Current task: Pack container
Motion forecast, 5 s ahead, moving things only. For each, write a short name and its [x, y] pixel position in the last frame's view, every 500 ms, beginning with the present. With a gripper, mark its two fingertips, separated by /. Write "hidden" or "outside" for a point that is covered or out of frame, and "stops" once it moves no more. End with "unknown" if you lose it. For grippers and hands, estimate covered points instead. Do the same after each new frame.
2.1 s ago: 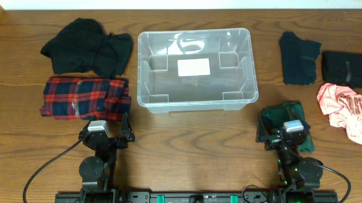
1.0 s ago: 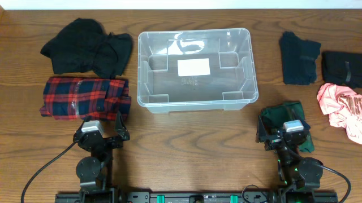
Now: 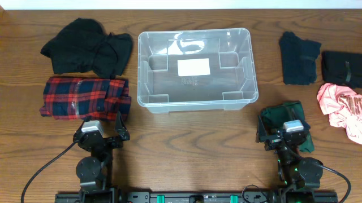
robot's right gripper: [258, 115]/[290, 110] [258, 115]/[290, 110] [258, 115]/[290, 110] [258, 114]/[290, 108] [272, 107]/[311, 101] [300, 84]/[342, 90] [273, 95]/[307, 96] [264, 93]/[294, 93] [291, 88]/[319, 101] [301, 108]/[324, 132] [307, 122]/[327, 149]

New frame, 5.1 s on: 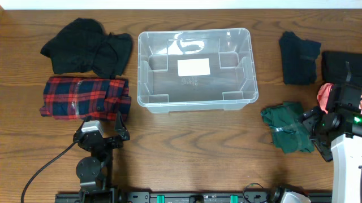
green taped cloth bundle: [287, 127] [287, 127] [287, 127] [287, 127] [286, 126] [286, 119] [282, 83] [240, 37] [183, 36] [169, 54] [169, 59]
robot's right gripper: [307, 122]/[327, 150] [308, 134]/[318, 152] [306, 137]/[315, 158] [299, 135]/[307, 156] [295, 137]/[298, 146] [292, 135]/[293, 137] [312, 84]/[313, 86] [245, 25]/[248, 25] [184, 43]/[186, 43] [180, 52]/[182, 52] [179, 58]/[181, 58]

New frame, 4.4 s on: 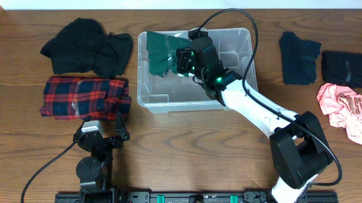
green taped cloth bundle: [169, 54] [169, 58] [169, 63] [174, 68] stops
robot's right gripper: [180, 52]/[181, 52] [180, 57]/[181, 57] [177, 61]/[181, 61] [166, 61]/[190, 57] [169, 50]/[194, 41] [240, 25]/[273, 25] [293, 41]/[319, 44] [301, 60]/[318, 63] [303, 71]/[319, 74] [302, 71]/[322, 74] [301, 67]/[324, 70]

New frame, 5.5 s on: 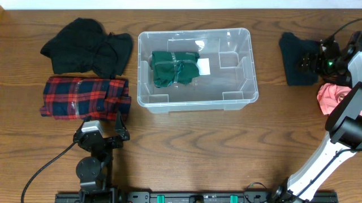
navy taped cloth bundle: [300, 60] [297, 58] [294, 57] [293, 56] [293, 57] [295, 35] [245, 40] [176, 70] [177, 83] [176, 88] [178, 89]
robot's right gripper: [297, 65]/[317, 72] [285, 63]/[304, 70] [292, 60]/[313, 69] [297, 55]/[316, 66] [299, 63]/[301, 65] [312, 38]/[314, 39] [225, 32]/[227, 30] [186, 70]/[186, 68] [182, 80]/[182, 79] [181, 87]/[181, 85] [180, 97]/[180, 75]

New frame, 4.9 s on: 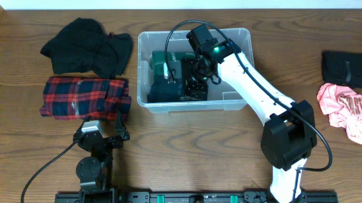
small black taped cloth bundle: [343, 69] [343, 69] hidden [343, 69] [343, 69] [343, 69] [343, 69] [342, 68] [325, 65] [277, 58] [279, 61]
robot's right gripper: [181, 97]/[181, 75] [175, 73]/[187, 48] [267, 36]/[300, 32] [358, 55]/outside outside outside [357, 56]/[357, 56] [353, 62]/[353, 62] [328, 59]/[328, 59] [274, 61]/[274, 61] [277, 65]/[277, 65]

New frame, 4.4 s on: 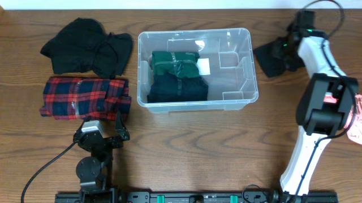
small black taped cloth bundle: [277, 57] [278, 60] [279, 63] [280, 65] [280, 65] [279, 64] [283, 56] [250, 33] [228, 33] [217, 51] [211, 62]
robot's right gripper: [276, 58]/[276, 58] [277, 66]/[277, 66] [285, 54]/[293, 56] [300, 55]/[312, 65] [284, 65]/[296, 79] [287, 71]/[287, 71] [293, 56]/[294, 56] [266, 13]/[266, 13] [223, 38]/[223, 38] [217, 57]/[217, 57] [220, 61]/[220, 61]

